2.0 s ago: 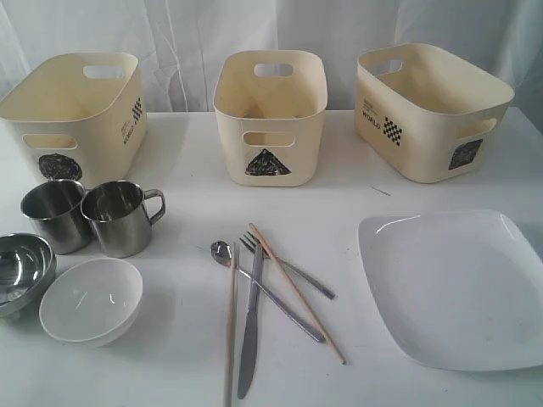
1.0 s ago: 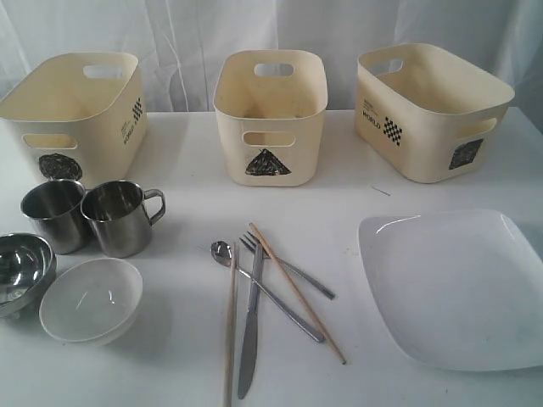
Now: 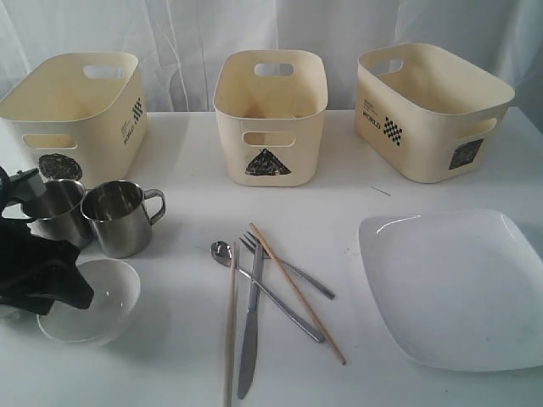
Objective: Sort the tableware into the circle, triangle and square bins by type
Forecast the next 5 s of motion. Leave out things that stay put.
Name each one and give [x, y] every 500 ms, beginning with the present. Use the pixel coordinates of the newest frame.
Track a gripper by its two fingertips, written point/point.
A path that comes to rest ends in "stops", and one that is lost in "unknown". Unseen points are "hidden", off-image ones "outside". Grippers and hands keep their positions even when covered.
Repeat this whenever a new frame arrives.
white bowl: [88, 303] [77, 311] [76, 315] [74, 318] [69, 326] [59, 200] [50, 73] [59, 28] [73, 83] [78, 114] [78, 122]
left gripper: [88, 304]/[46, 312] [67, 319]/[34, 324] [45, 310]/[16, 312] [42, 327]/[7, 336] [30, 326]/[19, 337] [25, 195]/[17, 203] [21, 63]/[16, 68] [49, 19]/[43, 23] [78, 70]/[72, 76] [92, 99]/[73, 102] [93, 152]/[65, 156]

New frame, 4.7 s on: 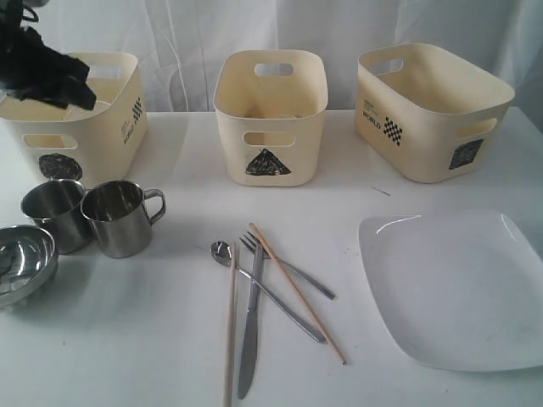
steel mug: [120, 219] [120, 219] [125, 214] [127, 213] [133, 213] [131, 223] [63, 71] [61, 87] [71, 129] [73, 133] [75, 138]
left gripper: [93, 105]/[66, 106] [92, 184]/[64, 189] [99, 215]/[70, 225] [106, 194]/[76, 208] [116, 192]/[95, 209] [120, 212]/[104, 227] [49, 72]/[37, 85] [65, 62]/[46, 75] [73, 59]/[51, 75] [38, 74]/[20, 100] [35, 162]/[12, 188]

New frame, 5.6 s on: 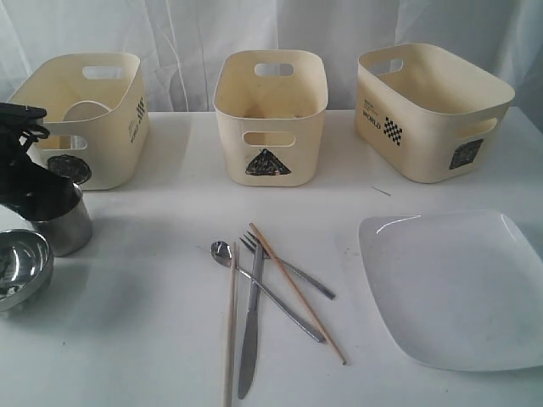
steel mug: [56, 218] [38, 147] hidden [80, 41] [84, 58] [90, 80] [96, 103] stops
steel bowl: [11, 272] [10, 273] [9, 274] [9, 274] [9, 274] [9, 274] [9, 274] [9, 274] [17, 268] [23, 215] [1, 36]
left gripper: [58, 207]/[39, 220] [41, 141]/[24, 158] outside [88, 58]/[85, 74] outside outside outside outside outside [15, 237]/[2, 254] outside

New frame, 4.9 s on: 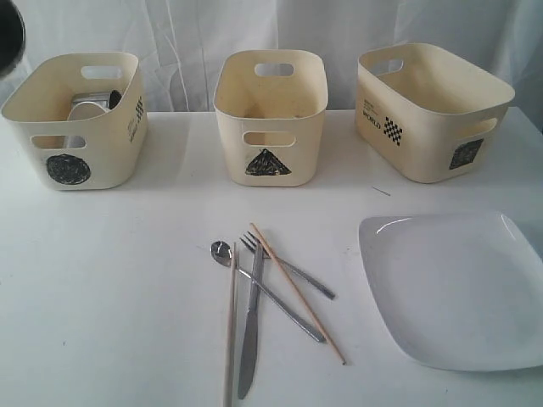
steel bowl: [1, 36] hidden [51, 67] [66, 98] stops

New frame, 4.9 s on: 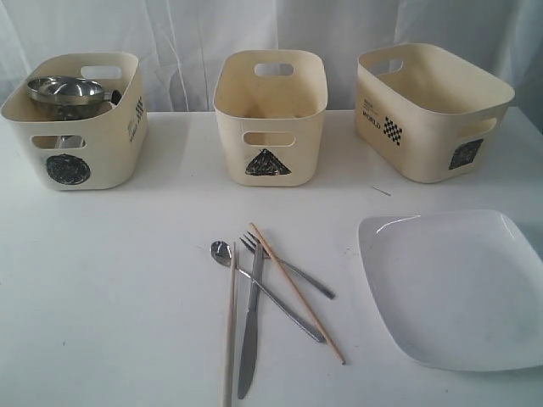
wooden chopstick: [231, 326] [231, 326] [231, 326] [231, 326] [231, 326] [231, 326] [231, 326] [231, 326] [224, 306] [208, 258] [247, 124]
long steel spoon: [267, 292] [267, 292] [267, 292] [267, 292] [267, 292] [267, 292] [267, 292] [267, 292] [264, 287] [255, 276] [252, 277]
steel table knife: [251, 321] [251, 321] [251, 321] [251, 321] [251, 321] [251, 321] [251, 321] [251, 321] [262, 318] [286, 313] [290, 312]
wooden chopstick: [298, 293] [298, 293] [298, 293] [298, 293] [298, 293] [298, 293] [298, 293] [298, 293] [299, 291] [303, 284] [304, 282]
right gripper: outside outside outside outside outside [190, 310]/[209, 305] [211, 310]/[229, 303] [221, 314]/[237, 308] [212, 291]/[225, 287] [190, 238]/[202, 234] [242, 99]/[252, 100]

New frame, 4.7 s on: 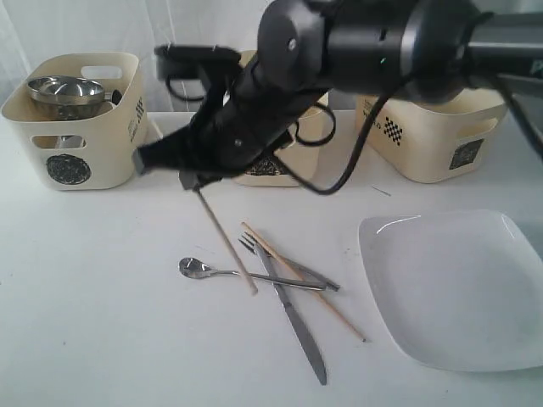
wooden chopstick: [204, 206] [277, 70] [307, 19] [296, 64] [287, 100] hidden hidden hidden [289, 102] stops
long steel spoon: [252, 276] [252, 277] [252, 277] [252, 277] [252, 277] [252, 277] [249, 258] [231, 159] [214, 61] [268, 36] [266, 56]
right gripper: [187, 187]/[199, 184] [278, 40]/[288, 43] [316, 3]/[322, 8] [297, 36]/[308, 42] [277, 86]/[294, 92] [255, 196]/[271, 197] [235, 259]/[241, 250] [221, 160]/[229, 154] [207, 61]/[217, 58] [264, 33]/[274, 33] [261, 59]/[272, 61]

